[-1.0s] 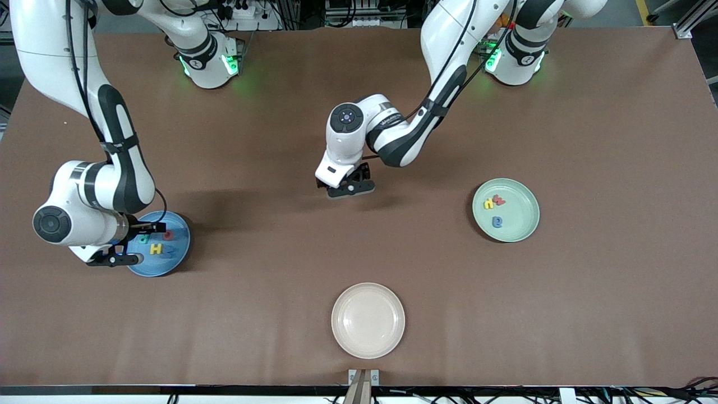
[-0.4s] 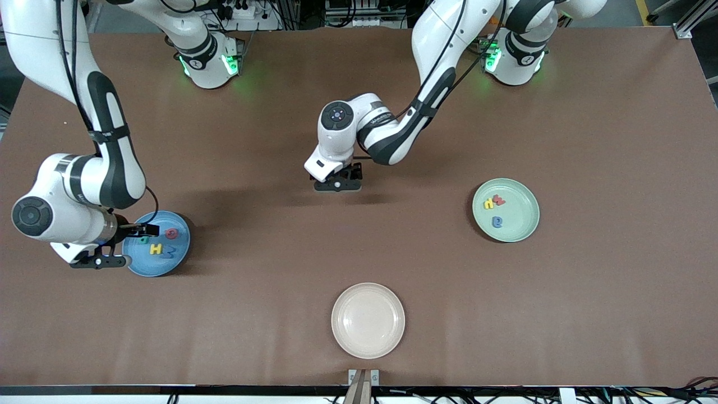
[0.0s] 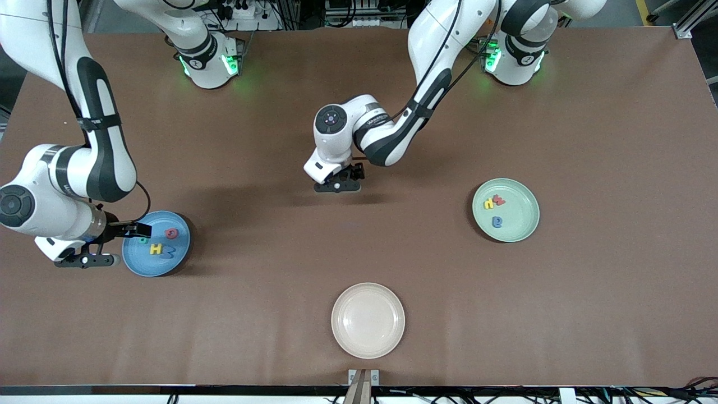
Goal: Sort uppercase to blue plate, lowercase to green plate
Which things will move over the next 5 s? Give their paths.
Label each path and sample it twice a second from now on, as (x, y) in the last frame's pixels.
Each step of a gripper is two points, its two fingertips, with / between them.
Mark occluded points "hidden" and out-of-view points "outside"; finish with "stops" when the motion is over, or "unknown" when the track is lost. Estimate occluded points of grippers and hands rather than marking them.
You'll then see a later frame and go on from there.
robot's left gripper: (325, 183)/(353, 182) (320, 189)/(348, 188) (316, 187)/(344, 186) (319, 187)/(342, 186) (324, 189)/(339, 188) (324, 188)/(338, 187) (323, 186)/(334, 184) (325, 186)/(333, 184) (355, 209)/(363, 207) (430, 235)/(440, 233) (485, 239)/(494, 238)
robot's right gripper: (115, 235)/(148, 235) (114, 235)/(147, 235) (114, 235)/(147, 234) (108, 235)/(142, 235) (93, 235)/(128, 235) (74, 226)/(110, 228) (64, 209)/(101, 210) (64, 188)/(106, 184) (72, 175)/(116, 167) (61, 167)/(107, 159) (39, 149)/(87, 145)

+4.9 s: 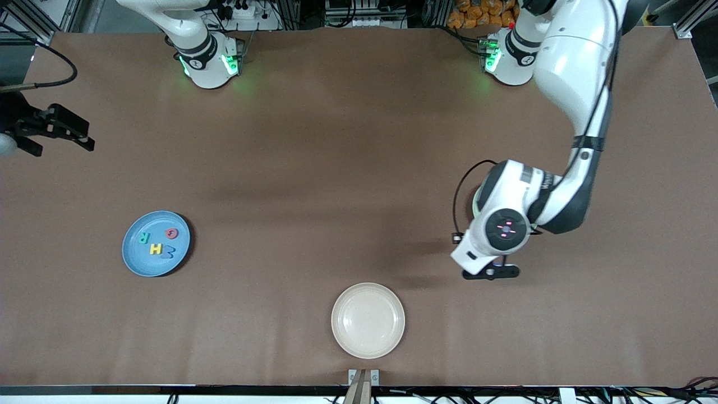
robot's left gripper: (472, 240)/(482, 239) (515, 229)/(525, 228) (513, 225)/(522, 225) (510, 223)/(527, 221) (524, 216)/(557, 210) (574, 205)/(616, 196) (587, 178)/(632, 169) (597, 170)/(639, 156) (598, 171)/(639, 156) (615, 164)/(659, 152) (610, 138)/(657, 128)
robot's right gripper: (44, 152)/(92, 147) (24, 144)/(73, 143) stops

